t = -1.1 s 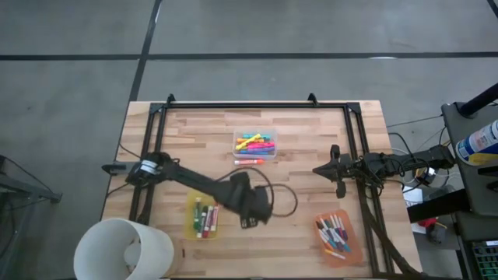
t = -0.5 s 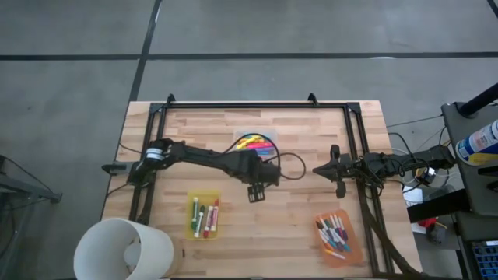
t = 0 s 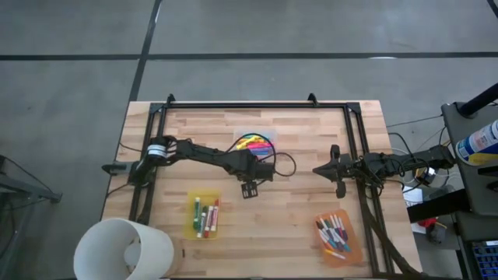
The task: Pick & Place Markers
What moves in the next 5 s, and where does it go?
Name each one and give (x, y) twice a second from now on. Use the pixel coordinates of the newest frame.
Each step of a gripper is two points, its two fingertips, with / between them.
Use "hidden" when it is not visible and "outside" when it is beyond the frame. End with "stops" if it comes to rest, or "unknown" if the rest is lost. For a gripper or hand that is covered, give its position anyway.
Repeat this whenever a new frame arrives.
robot's left gripper: (250, 169)/(252, 181) (248, 159)/(250, 171) (247, 164)/(250, 173) (249, 178)/(250, 180) (250, 192)/(251, 194) (222, 214)/(224, 216) (202, 219)/(204, 220) (203, 220)/(210, 224) (218, 210)/(223, 214) (264, 195)/(264, 195) (248, 162)/(248, 162)

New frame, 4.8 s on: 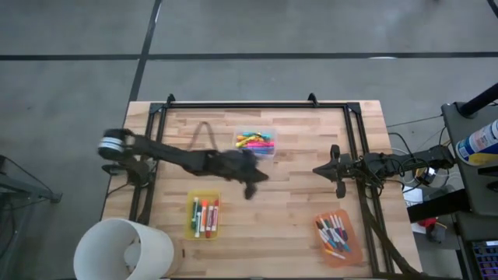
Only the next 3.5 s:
robot's left gripper: (271, 178)/(271, 178) (221, 149)/(221, 149) (205, 154)/(205, 154) stops

